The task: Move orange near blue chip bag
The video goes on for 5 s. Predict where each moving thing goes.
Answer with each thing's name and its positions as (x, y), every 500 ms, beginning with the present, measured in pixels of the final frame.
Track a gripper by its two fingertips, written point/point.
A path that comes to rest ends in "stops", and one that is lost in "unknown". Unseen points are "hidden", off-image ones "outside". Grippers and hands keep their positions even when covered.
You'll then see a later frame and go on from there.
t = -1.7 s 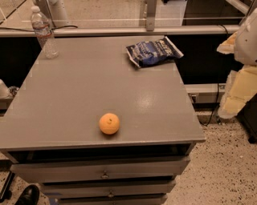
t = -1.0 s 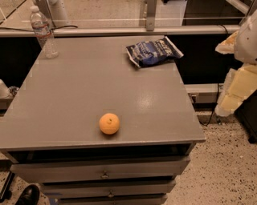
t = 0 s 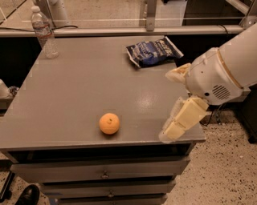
orange: (109, 124) (109, 124) (109, 124) (109, 124) (109, 124) (109, 124) (109, 123) (114, 112) (125, 100) (132, 98) (153, 92)
robot gripper: (167, 75)/(163, 140) (165, 76)/(162, 142) (152, 80)/(151, 147) (135, 85)/(136, 152) (124, 88)/(121, 152) (117, 93)/(111, 147) (109, 105)/(103, 135) (112, 101)/(108, 122) (122, 89)/(118, 111) (130, 87)/(125, 108) (151, 82)/(146, 101)

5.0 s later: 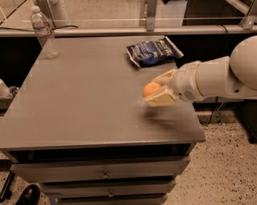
orange: (153, 92) (165, 83) (177, 74) (174, 69) (170, 63) (167, 60) (166, 58) (166, 57) (161, 60) (153, 63) (149, 64)
blue chip bag: (154, 52) (154, 52) (154, 52) (153, 52) (152, 52) (151, 51) (150, 51) stops
robot gripper: (151, 82)/(146, 101) (164, 74)/(158, 90) (177, 67)/(170, 80) (173, 63)/(166, 75) (169, 58)/(163, 70) (167, 55)/(160, 66) (166, 53)/(160, 65) (166, 52)/(159, 65) (170, 50)/(158, 69) (176, 48)/(158, 74) (183, 48)/(160, 76)

